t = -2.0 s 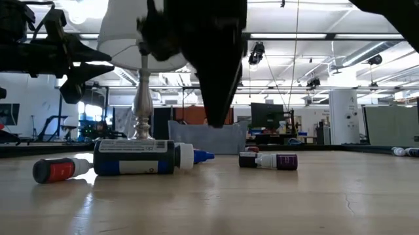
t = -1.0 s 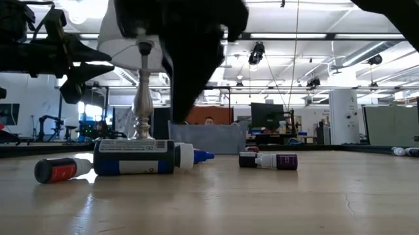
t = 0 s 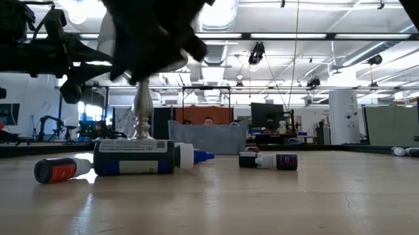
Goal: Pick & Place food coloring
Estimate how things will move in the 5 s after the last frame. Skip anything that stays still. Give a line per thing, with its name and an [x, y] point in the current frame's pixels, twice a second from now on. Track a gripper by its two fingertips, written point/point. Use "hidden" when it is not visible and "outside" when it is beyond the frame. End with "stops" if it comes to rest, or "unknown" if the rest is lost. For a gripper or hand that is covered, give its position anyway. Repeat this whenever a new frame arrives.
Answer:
dark food coloring bottle: [401, 151] [401, 151] [401, 151] [401, 151] [401, 151] [401, 151] [401, 151] [401, 151] [312, 150] [265, 150] [259, 150]
green food coloring bottle: [413, 152] [413, 152] [413, 152] [413, 152] [413, 152] [413, 152] [413, 152] [413, 152] [300, 152] [246, 151] [239, 151]
robot's right gripper: [118, 76]/[133, 79] [307, 103]/[321, 102] [382, 130]/[398, 127] [396, 129]/[415, 124] [414, 128]/outside [416, 145]/outside outside outside [352, 148]/[370, 144] [308, 136]/[323, 135] [269, 138]/[279, 141]

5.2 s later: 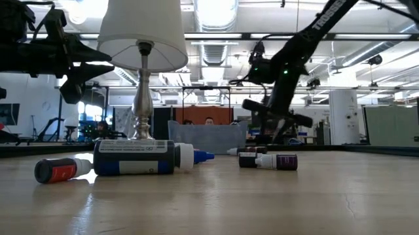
robot's right gripper: [259, 141]/[269, 144] [236, 142]/[244, 143] [255, 140]/[262, 141] [254, 147]/[260, 147] [255, 149]/[259, 149] [261, 151]/[266, 151] [265, 151]/[270, 151] [265, 140]/[268, 140] [247, 141]/[257, 142] [250, 138]/[261, 140] [256, 150]/[267, 150]

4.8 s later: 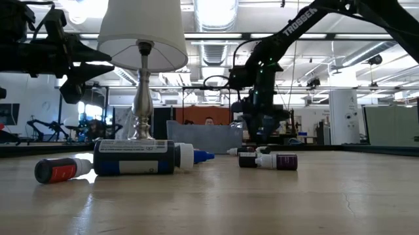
dark food coloring bottle: [264, 151] [264, 151] [265, 150] [269, 150] [271, 150] [272, 150] [272, 150] [272, 150] [263, 135] [248, 111] [228, 94]
robot's right gripper: [253, 142]/[264, 143] [254, 150]/[265, 150] [258, 153]/[264, 153] [261, 148]/[264, 148] [258, 130]/[261, 131] [267, 149]/[271, 149] [267, 153]/[272, 153] [266, 153]/[273, 153] [268, 152]/[271, 153] [256, 124]/[258, 124] [224, 88]/[226, 90]

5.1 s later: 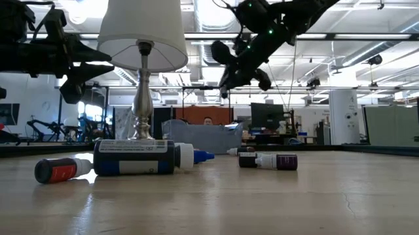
translucent plastic bin: [202, 138] [202, 138] [202, 138] [202, 138] [203, 138] [207, 138] [210, 138] stops
dark food coloring bottle: [224, 93] [190, 104] [167, 110] [181, 110] [188, 122] hidden hidden hidden hidden hidden hidden
robot's right gripper: [219, 88]/[222, 89] [182, 93]/[184, 94] [160, 106]/[163, 107] [180, 106]/[182, 107] [181, 116]/[186, 119] [187, 122]/[192, 126] [191, 120]/[204, 126] [188, 140]/[199, 143] [195, 143]/[203, 144] [197, 133]/[203, 134] [186, 131]/[194, 135]

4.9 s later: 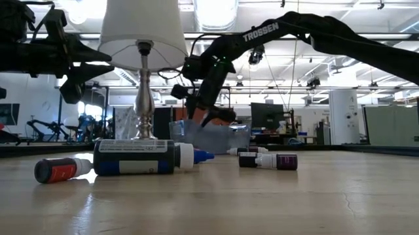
translucent plastic bin: [210, 138] [212, 137] [216, 138] [216, 138] [217, 138] [221, 138] [222, 138] [222, 138] [222, 138] [228, 138] [236, 138]
table lamp with white shade: [143, 69] [146, 68] [146, 69] [146, 69] [146, 69] [146, 69] [146, 69] [141, 69] [147, 69] [153, 69] [153, 69]
green food coloring bottle: [239, 151] [239, 151] [239, 151] [239, 151] [239, 151] [247, 152] [268, 155] [287, 158] [295, 160] stops
dark red food coloring bottle: [257, 150] [257, 149] [257, 150] [257, 150] [261, 150] [269, 151] [270, 151] [269, 151] [269, 151] [272, 151] [283, 151]
robot's right gripper: [187, 129]/[195, 133] [183, 131]/[190, 135] [199, 136]/[205, 139] [222, 142]/[228, 142] [238, 137]/[244, 136] [232, 136]/[238, 135] [231, 133]/[237, 131] [220, 119]/[224, 118] [228, 109]/[230, 109] [240, 132]/[243, 132] [263, 135]/[265, 135]

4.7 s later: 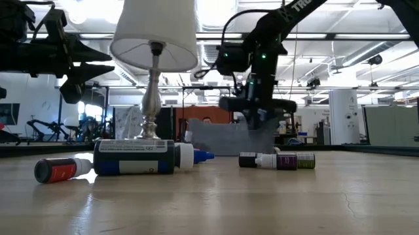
translucent plastic bin: [232, 138] [239, 138] [244, 138] [244, 138] [244, 138] [241, 138] [240, 138] [237, 138] stops
dark red food coloring bottle: [274, 151] [290, 151] [303, 151] [302, 151] stops
robot's right gripper: [253, 140]/[256, 140] [233, 120]/[235, 120] [226, 132]/[224, 129] [218, 133]/[214, 130] [222, 139]/[217, 137] [223, 143]/[218, 141] [219, 146]/[215, 145] [212, 139]/[209, 137] [215, 144]/[214, 140] [224, 142]/[223, 140] [220, 104]/[221, 105]

